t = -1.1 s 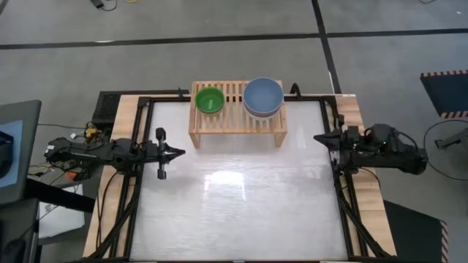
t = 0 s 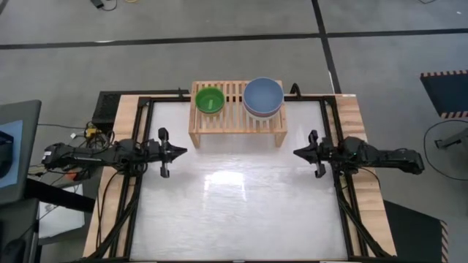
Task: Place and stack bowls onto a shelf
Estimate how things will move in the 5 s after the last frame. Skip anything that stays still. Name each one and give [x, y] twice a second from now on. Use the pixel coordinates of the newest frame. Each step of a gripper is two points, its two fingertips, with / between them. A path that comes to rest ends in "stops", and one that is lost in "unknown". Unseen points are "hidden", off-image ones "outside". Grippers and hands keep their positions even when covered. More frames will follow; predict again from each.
robot's left gripper: [187, 150]/[187, 150] [187, 154]/[187, 154] [184, 157]/[184, 157] [187, 158]/[187, 158] [188, 160]/[188, 160] [186, 158]/[186, 159] stops

